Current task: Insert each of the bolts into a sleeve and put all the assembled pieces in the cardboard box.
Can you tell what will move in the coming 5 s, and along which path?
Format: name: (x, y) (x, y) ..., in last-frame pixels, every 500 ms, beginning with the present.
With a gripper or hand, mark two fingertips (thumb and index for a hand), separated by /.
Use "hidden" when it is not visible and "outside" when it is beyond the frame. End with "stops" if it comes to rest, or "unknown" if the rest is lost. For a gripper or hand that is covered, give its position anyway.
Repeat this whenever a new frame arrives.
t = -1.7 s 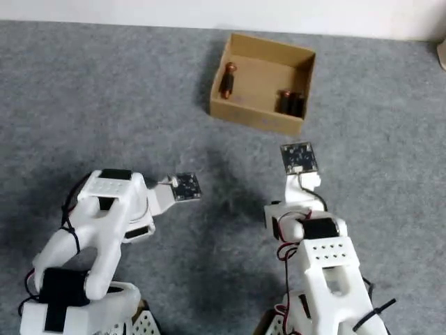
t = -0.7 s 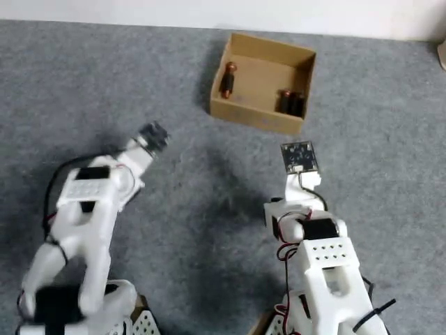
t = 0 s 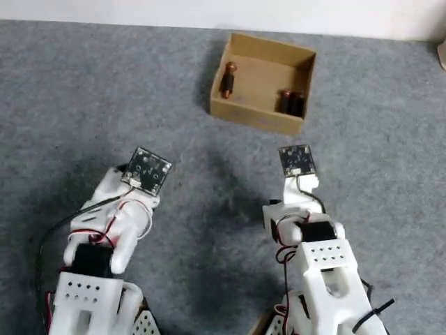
copper bolt: hidden hidden hidden hidden hidden hidden (140, 131) (149, 132) (164, 137) (191, 156) (208, 170)
black sleeve: hidden hidden hidden hidden hidden hidden hidden hidden (236, 187) (232, 194) (230, 202)
left gripper: (124, 166)/(138, 172) (117, 167)/(130, 177) (112, 166)/(124, 178) (117, 157)/(126, 167) (121, 149)/(127, 156) (125, 139)/(135, 143) (129, 127)/(139, 131) (135, 120)/(145, 121) (148, 124)/(158, 120) (180, 141)/(190, 138) (198, 156)/(209, 152)
right gripper: (275, 201)/(287, 201) (275, 202)/(286, 202) (274, 202)/(286, 202) (274, 202)/(286, 202) (274, 202)/(286, 202) (274, 202)/(286, 202) (272, 202)/(284, 202) (253, 193)/(265, 190) (229, 187)/(242, 182) (225, 193)/(237, 187) (222, 199)/(234, 192)

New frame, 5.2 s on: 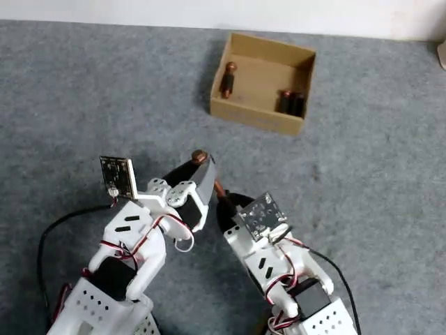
copper bolt: (210, 174) (210, 176) (210, 179) (212, 182) (224, 194) (233, 199) (239, 204) (243, 205) (248, 197) (253, 186) (266, 130)
black sleeve: (228, 207) (227, 208) (227, 209) (227, 209) (232, 208) (237, 206) (241, 208) (244, 208) (248, 199) (254, 189) (266, 133)
left gripper: (201, 160)/(210, 156) (201, 162)/(211, 158) (201, 165)/(212, 160) (203, 167)/(214, 164) (215, 181)/(226, 178) (223, 186)/(239, 187) (216, 180)/(237, 181) (202, 170)/(224, 171) (186, 163)/(203, 164) (168, 157)/(176, 159) (161, 158)/(167, 160)
right gripper: (220, 202)/(231, 195) (219, 204)/(231, 197) (219, 205)/(230, 199) (219, 204)/(230, 198) (224, 201)/(235, 196) (229, 200)/(241, 194) (231, 199)/(242, 192) (232, 198)/(246, 191) (237, 192)/(251, 185) (241, 180)/(256, 173) (255, 125)/(270, 121)

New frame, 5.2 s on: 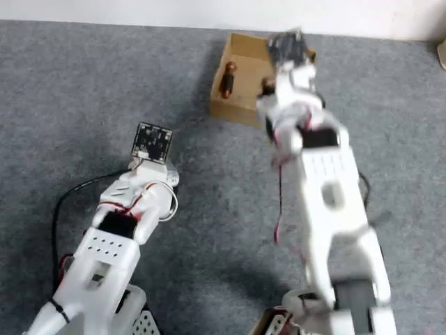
copper bolt: (272, 96) (283, 85) hidden hidden hidden hidden (261, 96) stops
black sleeve: (273, 98) hidden hidden (263, 100) stops
left gripper: (162, 161)/(167, 163) (162, 161)/(167, 163) (162, 161)/(167, 163) (162, 159)/(168, 161) (160, 154)/(165, 156) (156, 149)/(161, 150) (153, 143)/(156, 144) (155, 168)/(160, 170) (141, 209)/(146, 211) (136, 228)/(141, 230) (136, 228)/(141, 230)
right gripper: (264, 91)/(278, 89) (276, 83)/(289, 81) (272, 85)/(285, 83) (261, 85)/(285, 81) (266, 97)/(308, 91) (278, 123)/(340, 115) (291, 148)/(373, 138) (296, 183)/(374, 179) (326, 201)/(385, 218) (317, 222)/(371, 239) (313, 237)/(364, 251)
human hand: outside (361, 296)/(324, 283) (343, 312)/(301, 300) outside outside outside outside outside outside outside outside

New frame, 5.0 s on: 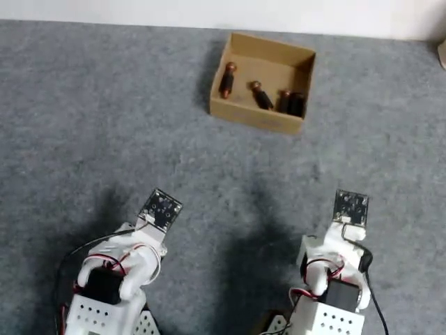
left gripper: (136, 228)/(141, 230) (136, 228)/(141, 230) (155, 232)/(160, 235) (144, 230)/(149, 233) (134, 228)/(139, 230) (108, 225)/(114, 226) (105, 224)/(111, 225) (105, 224)/(111, 225) (108, 225)/(113, 226) (110, 225)/(116, 227) (111, 225)/(117, 227)
right gripper: (313, 237)/(364, 251) (313, 237)/(364, 251) (313, 237)/(364, 251) (313, 237)/(350, 247) (313, 237)/(335, 243) (313, 237)/(326, 240) stops

